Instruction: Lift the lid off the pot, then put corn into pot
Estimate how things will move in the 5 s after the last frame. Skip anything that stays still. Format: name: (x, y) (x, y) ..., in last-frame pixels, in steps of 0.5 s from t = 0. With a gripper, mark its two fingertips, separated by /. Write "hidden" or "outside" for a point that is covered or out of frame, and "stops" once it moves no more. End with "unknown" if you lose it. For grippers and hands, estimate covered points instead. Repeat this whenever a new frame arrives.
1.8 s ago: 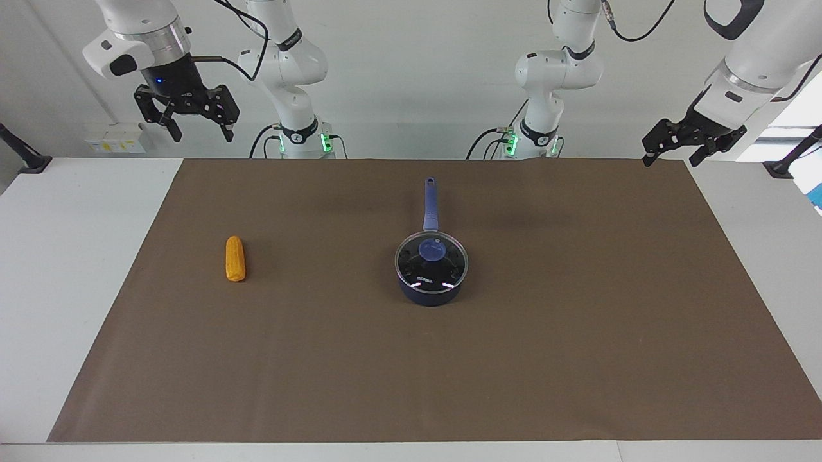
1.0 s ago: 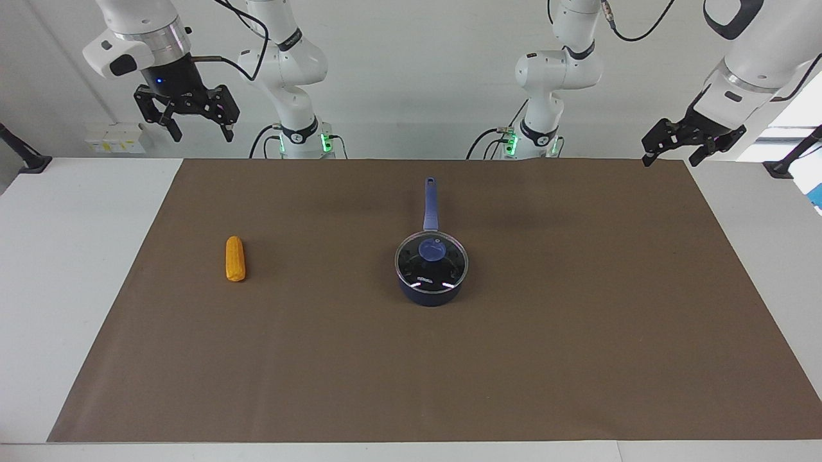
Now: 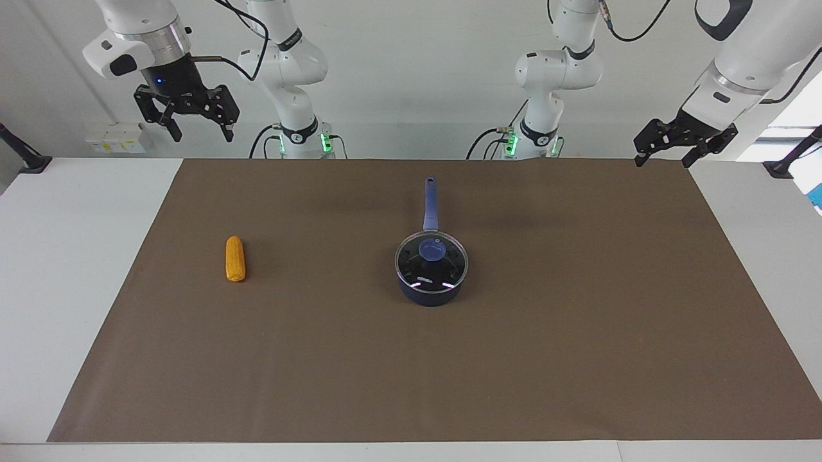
glass lid with blue knob: (432, 259) (432, 259) (432, 259) (432, 259) (432, 259) (432, 259) (432, 259) (432, 259) (432, 259) (432, 259) (450, 257)
robot's left gripper: (616, 167)/(660, 170) (585, 182)/(629, 187) (549, 195)/(591, 203) (502, 217)/(542, 222) (456, 235)/(494, 234) (432, 243)/(468, 238) (412, 248)/(448, 239) (419, 258)/(454, 248) (420, 257)/(444, 250) (420, 257)/(444, 249) (433, 244)/(457, 236)
robot's right gripper: (180, 138)/(228, 138) (180, 138)/(228, 138) (180, 138)/(228, 138) (180, 138)/(228, 138) (180, 138)/(228, 138) (180, 138)/(228, 138) (180, 138)/(227, 138) (180, 138)/(227, 138) (179, 135)/(226, 136) (186, 169)/(233, 169) (198, 226)/(239, 220)

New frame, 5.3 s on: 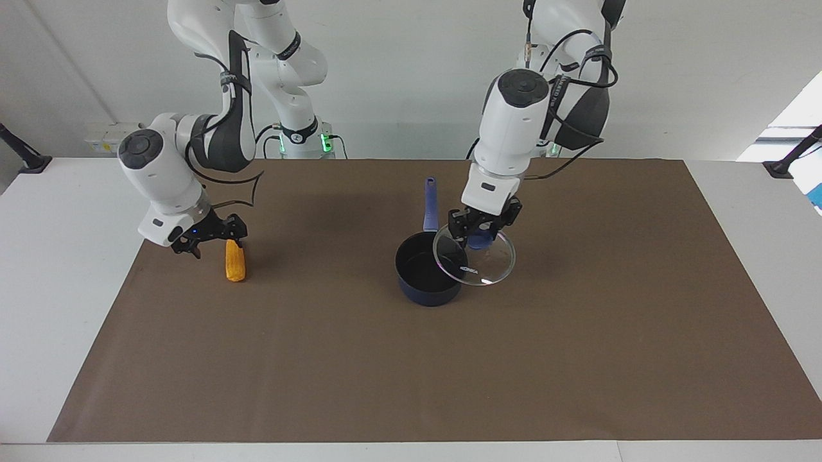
glass lid with blue knob: (474, 254) (492, 257) (566, 262) (596, 241) (602, 224) (617, 228) (626, 256) (623, 274) stops
yellow corn cob: (235, 258) (235, 258) (235, 260) (231, 264) (233, 261) (249, 239) (315, 223) (360, 218) (407, 240) (431, 265) (429, 266)
robot's left gripper: (462, 245)/(487, 238) (508, 251)/(535, 247) (566, 255)/(595, 254) (592, 233)/(620, 233) (597, 214)/(623, 213) (614, 222)/(639, 222) (622, 255)/(646, 256) (615, 271)/(639, 271) (615, 270)/(650, 271) (617, 273)/(655, 275) (625, 245)/(665, 244)
robot's right gripper: (200, 254)/(238, 245) (211, 268)/(246, 256) (216, 270)/(249, 258) (225, 269)/(240, 264) (225, 266)/(240, 263) (251, 232)/(267, 231) (327, 218)/(343, 218) (380, 225)/(396, 224) (419, 251)/(434, 251) (423, 265)/(437, 265) (423, 268)/(437, 268)

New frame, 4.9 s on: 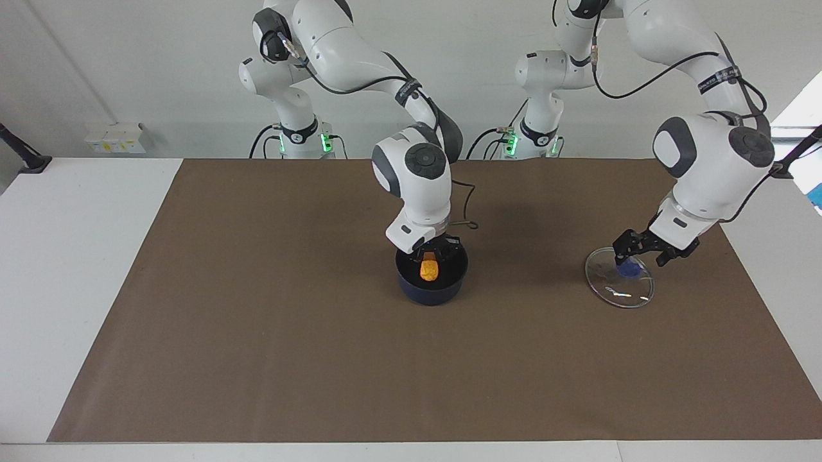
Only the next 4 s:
robot's left gripper: (625, 250)/(665, 249) (626, 226)/(667, 224) (636, 201)/(679, 199) (650, 193)/(692, 191) (647, 174)/(691, 172) (650, 167)/(695, 166) (651, 167)/(696, 166) (646, 167)/(691, 167) (641, 166)/(685, 166)
robot's right gripper: (423, 268)/(437, 267) (420, 272)/(434, 271) (422, 272)/(441, 271) (404, 264)/(440, 261) (321, 216)/(365, 214) (229, 164)/(274, 165) (198, 141)/(243, 142) (191, 146)/(238, 149) (183, 145)/(230, 148)

